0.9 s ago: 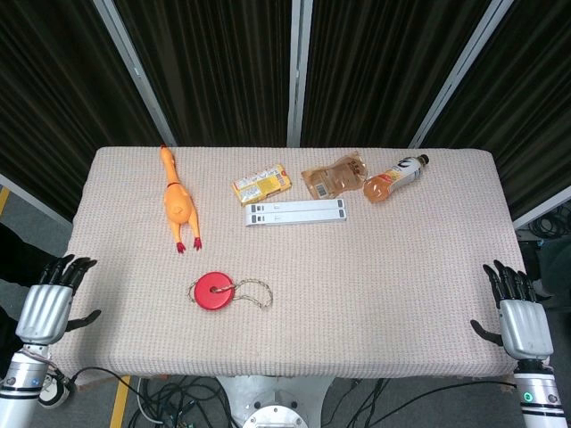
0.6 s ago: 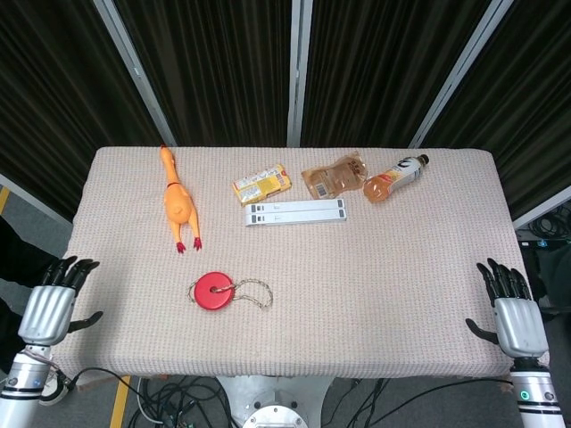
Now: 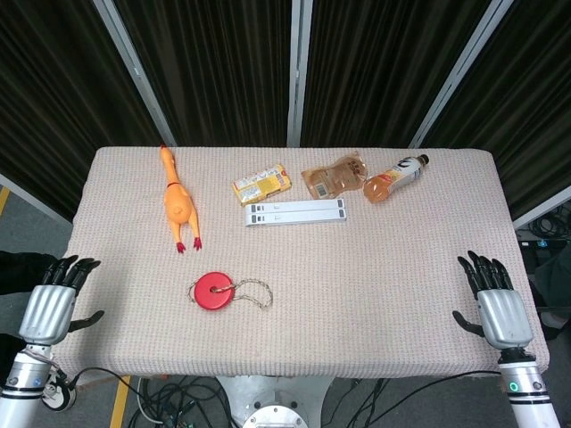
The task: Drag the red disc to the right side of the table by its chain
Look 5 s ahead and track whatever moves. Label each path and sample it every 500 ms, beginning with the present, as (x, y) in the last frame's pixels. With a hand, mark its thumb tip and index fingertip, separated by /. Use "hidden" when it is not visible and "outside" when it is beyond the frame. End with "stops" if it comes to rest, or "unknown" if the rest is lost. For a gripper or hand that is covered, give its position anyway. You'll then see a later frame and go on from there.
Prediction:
red disc with chain: (214, 291) (214, 291) (214, 291) (214, 291) (214, 291) (215, 291) (219, 288) (242, 276) (329, 269) (382, 268) (407, 268)
left robot hand: (103, 312)/(99, 262) (100, 314)/(95, 264) (93, 315)/(87, 265) (89, 315)/(81, 266) (86, 315)/(78, 266) (86, 316)/(78, 266) (88, 316)/(80, 267) (91, 315)/(85, 266) (95, 315)/(91, 266) (98, 316)/(94, 266) (99, 316)/(95, 266)
right robot hand: (453, 312)/(459, 258) (380, 305)/(358, 258) (307, 307)/(269, 274) (287, 318)/(248, 290) (289, 319)/(251, 293) (291, 311)/(257, 286) (292, 293)/(276, 277) (352, 270)/(344, 256) (459, 269)/(457, 258) (528, 271)/(526, 260) (500, 263)/(498, 251)

